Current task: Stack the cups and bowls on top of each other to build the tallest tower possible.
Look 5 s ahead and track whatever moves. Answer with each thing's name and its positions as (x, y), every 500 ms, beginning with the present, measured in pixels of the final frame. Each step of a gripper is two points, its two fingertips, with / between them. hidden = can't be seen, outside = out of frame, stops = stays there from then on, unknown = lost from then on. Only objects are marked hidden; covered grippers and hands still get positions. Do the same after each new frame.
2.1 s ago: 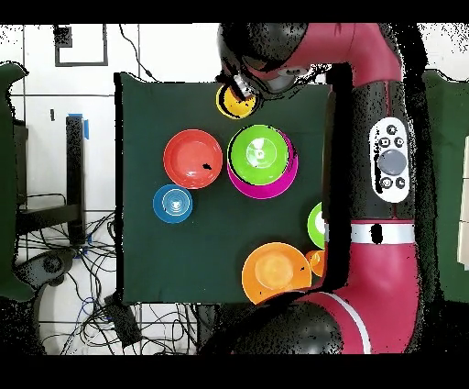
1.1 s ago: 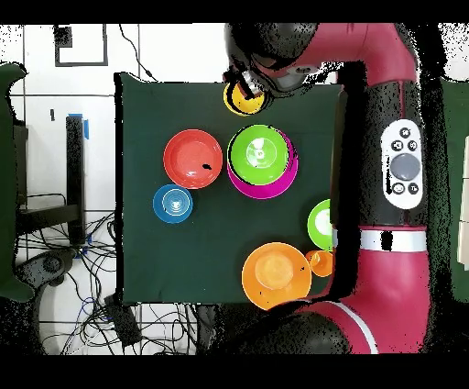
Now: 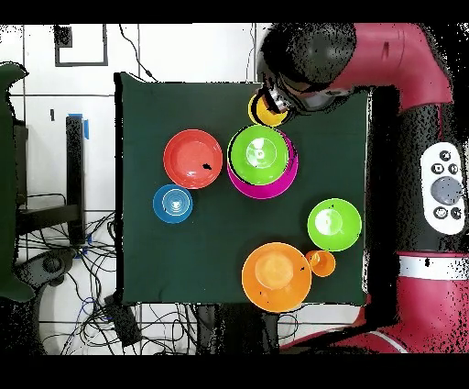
yellow cup: (268, 109) (262, 114) stops
gripper: (286, 101)/(286, 101) (280, 106)/(280, 106) stops

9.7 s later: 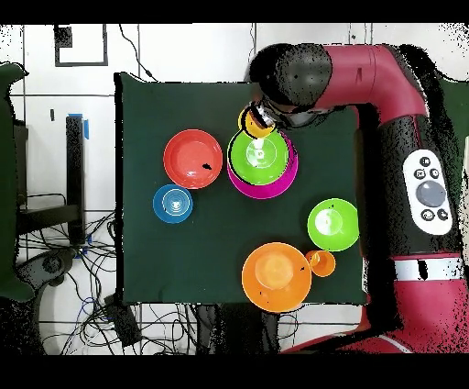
yellow cup: (256, 120) (256, 119) (256, 117) (255, 117) (255, 117) (254, 117) (253, 119) (252, 122) (252, 127) (254, 130) (255, 130)

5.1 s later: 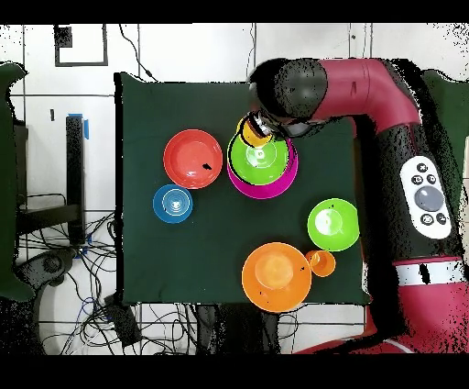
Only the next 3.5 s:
yellow cup: (255, 130) (254, 133) (253, 135) stops
gripper: (270, 122)/(270, 122) (268, 124)/(268, 124) (267, 127)/(267, 127) (266, 127)/(266, 127) (266, 128)/(266, 128) (265, 129)/(265, 129) (263, 131)/(263, 131) (265, 128)/(265, 128)

